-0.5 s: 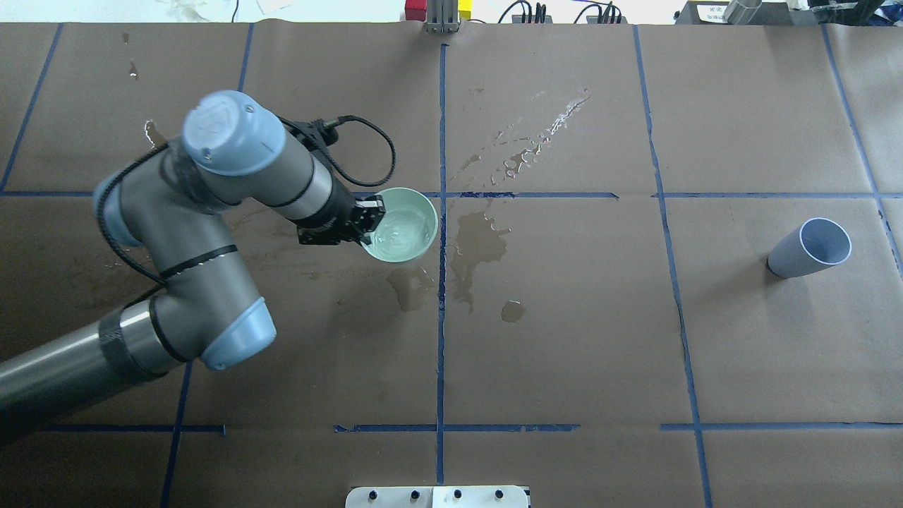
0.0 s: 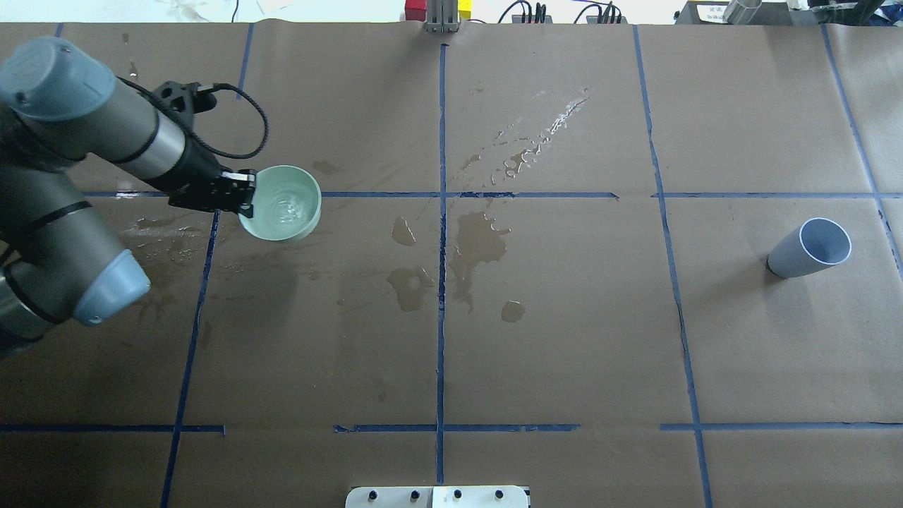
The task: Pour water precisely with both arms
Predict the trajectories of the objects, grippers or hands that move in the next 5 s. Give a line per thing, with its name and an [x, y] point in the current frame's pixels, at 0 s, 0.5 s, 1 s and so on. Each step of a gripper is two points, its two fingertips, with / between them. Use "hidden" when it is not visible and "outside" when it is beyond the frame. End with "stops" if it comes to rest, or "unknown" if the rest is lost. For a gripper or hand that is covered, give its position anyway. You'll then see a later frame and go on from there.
pale green bowl: [281, 203] [161, 218] [41, 233] [39, 234] [69, 248] [86, 262] [95, 270] stops
robot's left gripper: [249, 213]/[250, 213] [96, 207]/[97, 207] [10, 234]/[12, 234] [14, 240]/[15, 240] [42, 253]/[43, 253] [61, 265]/[62, 265] [65, 270]/[73, 270] [45, 260]/[75, 261] outside/[25, 239] outside outside

